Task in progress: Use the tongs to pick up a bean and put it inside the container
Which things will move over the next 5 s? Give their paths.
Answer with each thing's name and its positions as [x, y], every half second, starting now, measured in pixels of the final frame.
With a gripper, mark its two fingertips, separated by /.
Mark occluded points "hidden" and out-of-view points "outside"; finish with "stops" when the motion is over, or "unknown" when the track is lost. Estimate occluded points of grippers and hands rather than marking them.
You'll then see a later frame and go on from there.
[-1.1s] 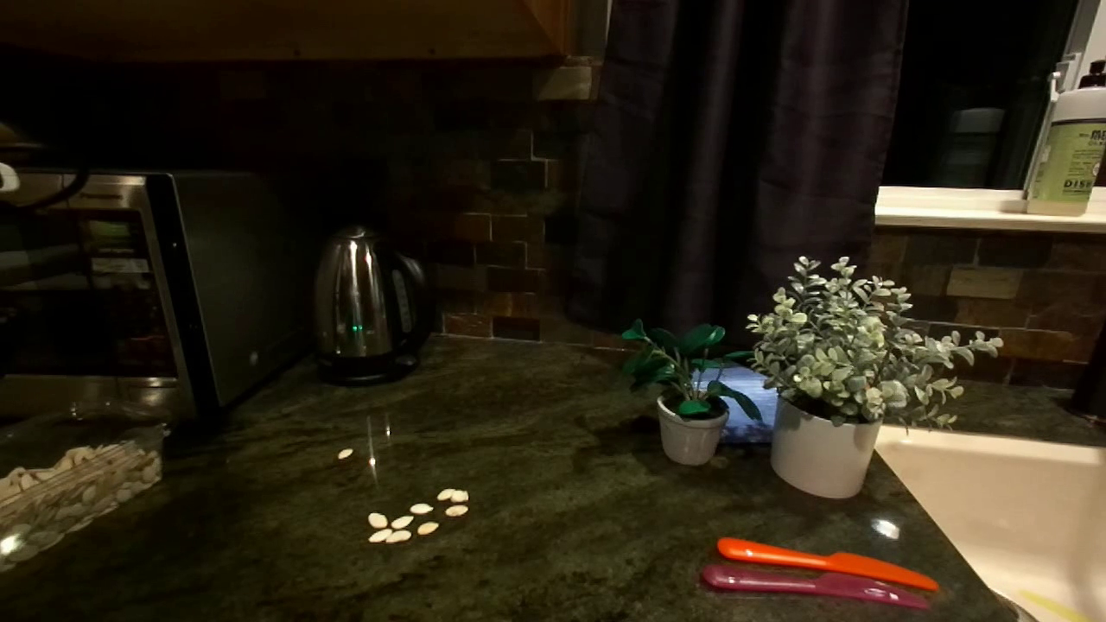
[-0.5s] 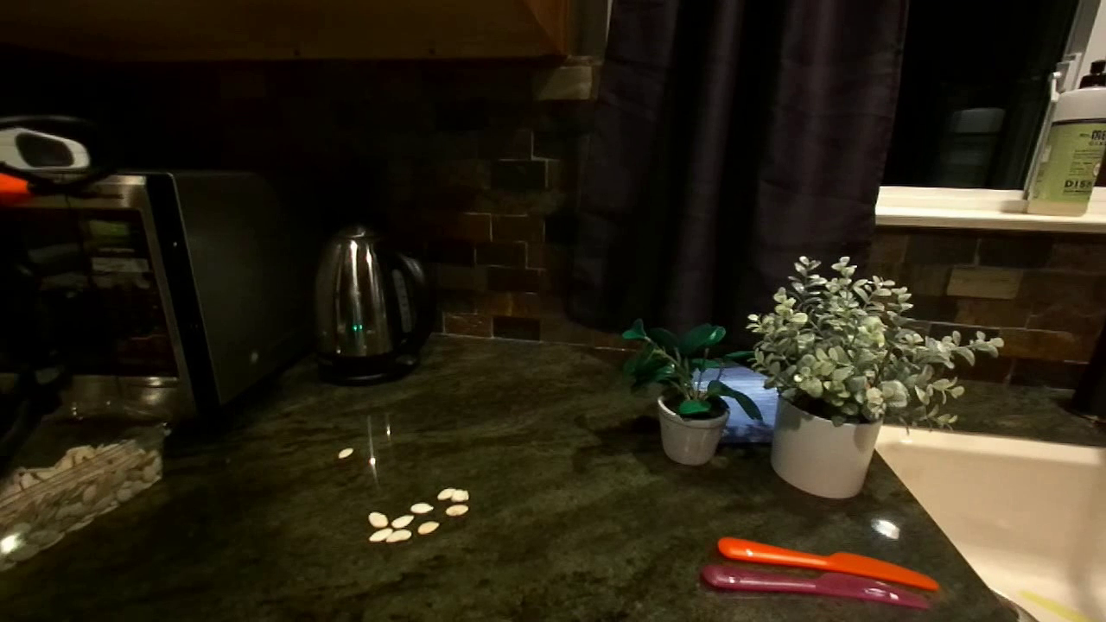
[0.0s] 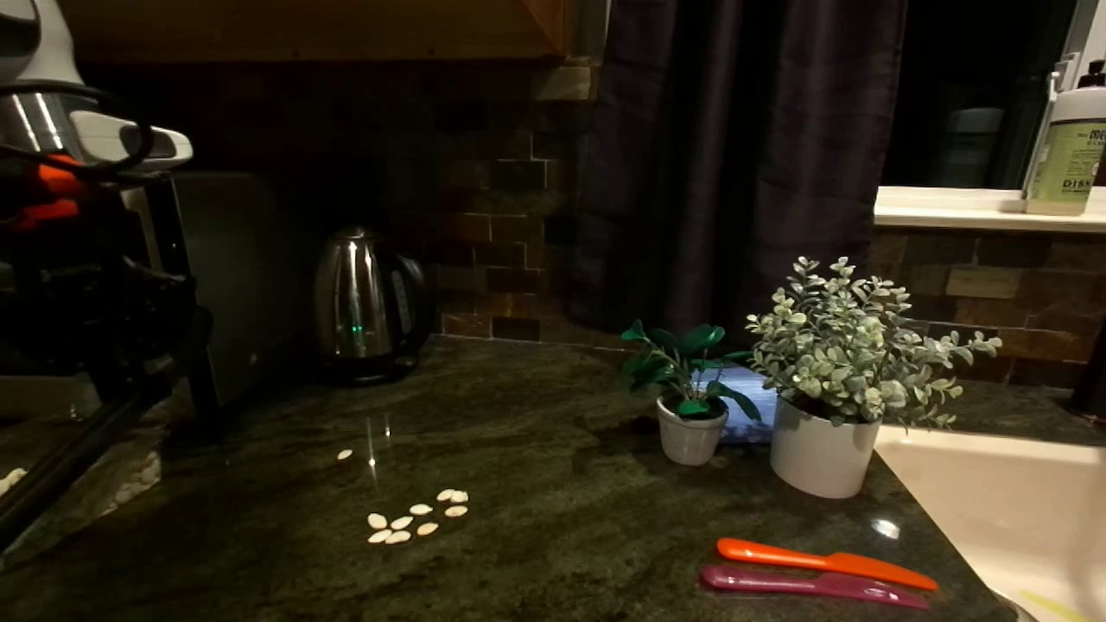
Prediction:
metal tongs with black tips: [83, 442] [135, 452] [161, 467] [181, 472] [207, 482] [226, 492] [245, 502] [260, 502] stops
gripper: [162, 398]/[130, 404] [211, 415]/[188, 416] [237, 440]/[223, 437] [264, 443]/[256, 435] [281, 462]/[274, 452] [300, 480]/[294, 469] [309, 500]/[305, 488] [317, 507]/[305, 479] [318, 477]/[301, 438] [300, 479]/[284, 441] [214, 402]/[209, 377]

